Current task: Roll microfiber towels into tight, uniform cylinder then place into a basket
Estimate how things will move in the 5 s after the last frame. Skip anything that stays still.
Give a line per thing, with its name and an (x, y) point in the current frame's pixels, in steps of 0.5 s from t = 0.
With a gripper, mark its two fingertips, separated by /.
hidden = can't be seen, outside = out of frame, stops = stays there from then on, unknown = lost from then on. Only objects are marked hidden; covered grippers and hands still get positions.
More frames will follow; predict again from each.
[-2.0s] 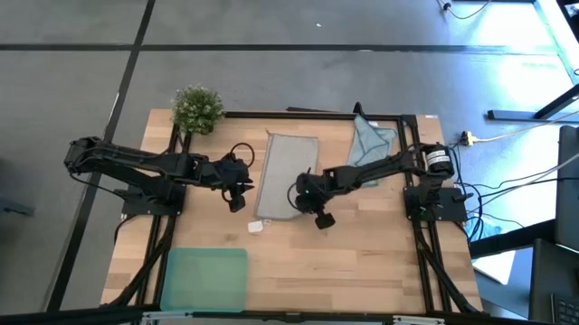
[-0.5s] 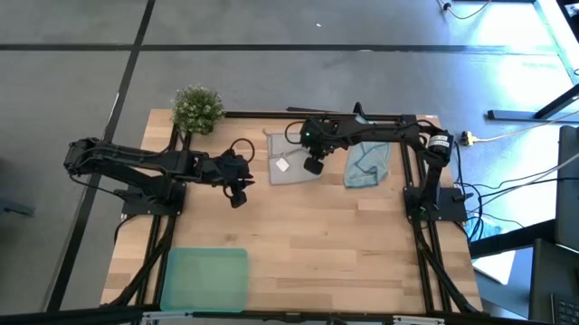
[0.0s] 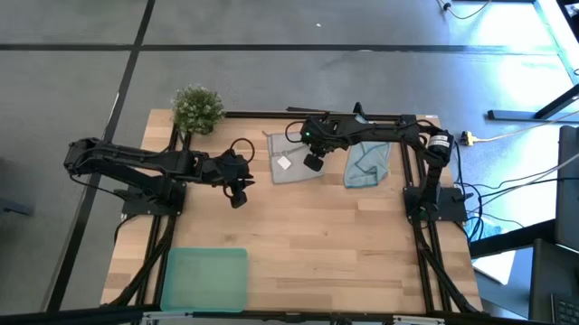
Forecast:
grey microfiber towel: (297, 157) (298, 158) (298, 158) (298, 162) (299, 167) (299, 169) (299, 168) stops
robot's left gripper: (254, 178)/(255, 182) (256, 179)/(257, 183) (268, 174)/(269, 178) (270, 175)/(271, 179) (270, 175)/(271, 179) (269, 177)/(271, 181) (269, 177)/(271, 181) (270, 180)/(271, 184) (271, 187)/(271, 192) stops
robot's right gripper: (315, 147)/(316, 144) (316, 161)/(319, 154) (316, 177)/(315, 169) (319, 184)/(319, 177) (317, 200)/(315, 193) (316, 197)/(313, 189) (321, 201)/(318, 193) (319, 194)/(318, 189) (317, 196)/(316, 195) (313, 192)/(313, 192) (313, 172)/(313, 171)

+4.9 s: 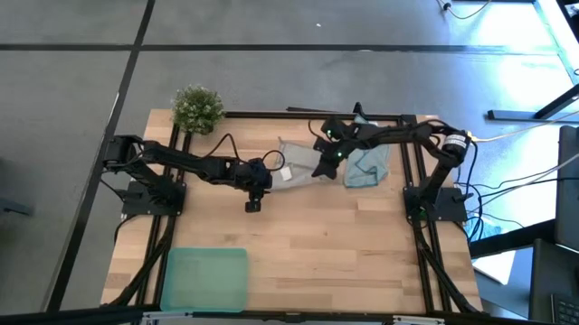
grey microfiber towel: (301, 164) (302, 163) (303, 161) (303, 158) (303, 157) (303, 157) stops
robot's left gripper: (270, 188)/(270, 193) (271, 183)/(271, 188) (282, 192)/(281, 196) (280, 174)/(280, 178) (278, 168)/(278, 173) (277, 173)/(277, 177) (276, 174)/(276, 178) (274, 175)/(274, 176) (275, 171)/(275, 171) (276, 164)/(276, 164) (278, 164)/(278, 164)
robot's right gripper: (312, 175)/(313, 175) (314, 167)/(314, 167) (314, 167)/(314, 167) (314, 167)/(314, 167) (314, 167)/(314, 166) (314, 166)/(314, 166) (314, 166)/(314, 166) (314, 166)/(314, 166) (315, 166)/(315, 166) (318, 160)/(319, 160) (322, 157)/(322, 157)

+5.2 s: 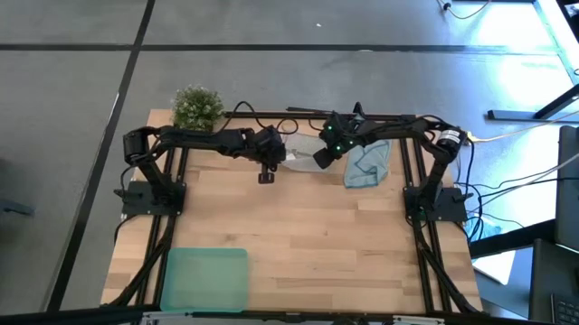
grey microfiber towel: (306, 153) (306, 151) (306, 151) (305, 151) (305, 151) (305, 151) (304, 151) (301, 156) (299, 165) (297, 172) (297, 172)
robot's left gripper: (280, 163)/(280, 163) (281, 154)/(281, 154) (282, 153)/(282, 153) (282, 154)/(282, 154) (282, 157)/(282, 157) (282, 158)/(282, 158) (282, 156)/(282, 157) (283, 143)/(283, 146) (281, 144)/(281, 148) (283, 151)/(284, 155) (283, 152)/(283, 156)
robot's right gripper: (323, 160)/(323, 160) (323, 162)/(324, 162) (323, 162)/(323, 162) (319, 164)/(322, 162) (322, 153)/(325, 150) (317, 162)/(318, 157) (318, 169)/(319, 163) (317, 168)/(318, 163) (315, 182)/(314, 176) (314, 185)/(313, 179) (319, 185)/(317, 178)

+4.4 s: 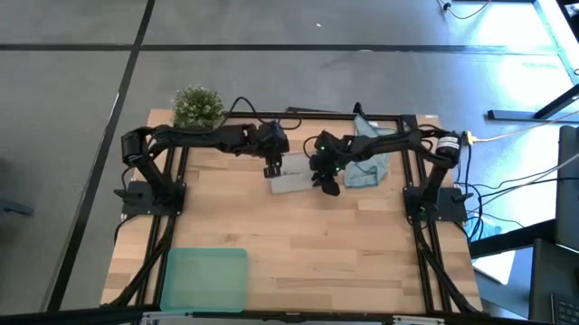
robot's left gripper: (283, 151)/(284, 155) (283, 152)/(283, 155) (283, 156)/(283, 160) (282, 157)/(282, 161) (282, 157)/(282, 161) (280, 158)/(281, 162) (279, 159)/(279, 163) (289, 166)/(288, 170) stops
robot's right gripper: (313, 186)/(312, 180) (318, 184)/(316, 177) (318, 186)/(316, 180) (318, 185)/(318, 184) (318, 184)/(318, 184) (318, 178)/(319, 178) (321, 170)/(322, 170) (323, 170)/(324, 170) (323, 170)/(324, 170) (326, 159)/(327, 158) (334, 149)/(335, 148)

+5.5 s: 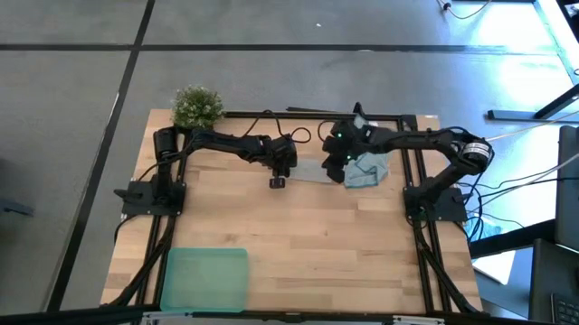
robot's left gripper: (287, 170)/(287, 174) (287, 170)/(287, 174) (284, 164)/(284, 168) (284, 164)/(284, 168) (284, 167)/(285, 170) (287, 167)/(287, 172) (287, 158)/(289, 176) (290, 159)/(291, 179) (293, 162)/(294, 181) (291, 162)/(293, 179) (291, 168)/(292, 178)

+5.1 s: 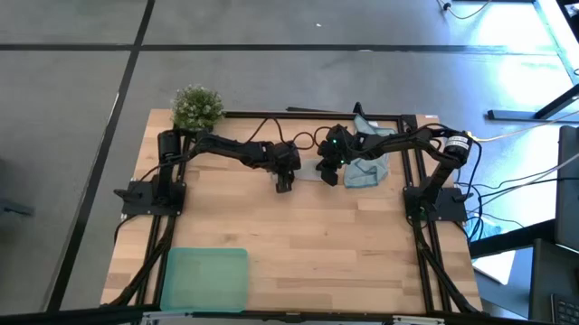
grey microfiber towel: (299, 171) (296, 171) (290, 171) (284, 172) (273, 170) (257, 179) (239, 213) (222, 247) (214, 278) (213, 293) (215, 297)
robot's left gripper: (291, 169)/(292, 178) (288, 174)/(288, 176) (284, 174)/(284, 176) (278, 177)/(279, 179) (272, 168)/(272, 170) (249, 173)/(250, 176) (225, 208)/(225, 211) (210, 249)/(210, 253) (205, 278)/(204, 282) (204, 292)/(204, 296) (206, 298)/(206, 302)
robot's right gripper: (316, 169)/(317, 167) (316, 169)/(317, 167) (311, 164)/(312, 162) (309, 165)/(310, 163) (318, 159)/(318, 157) (320, 159)/(319, 157) (313, 175)/(313, 173) (314, 197)/(313, 194) (316, 204)/(314, 201) stops

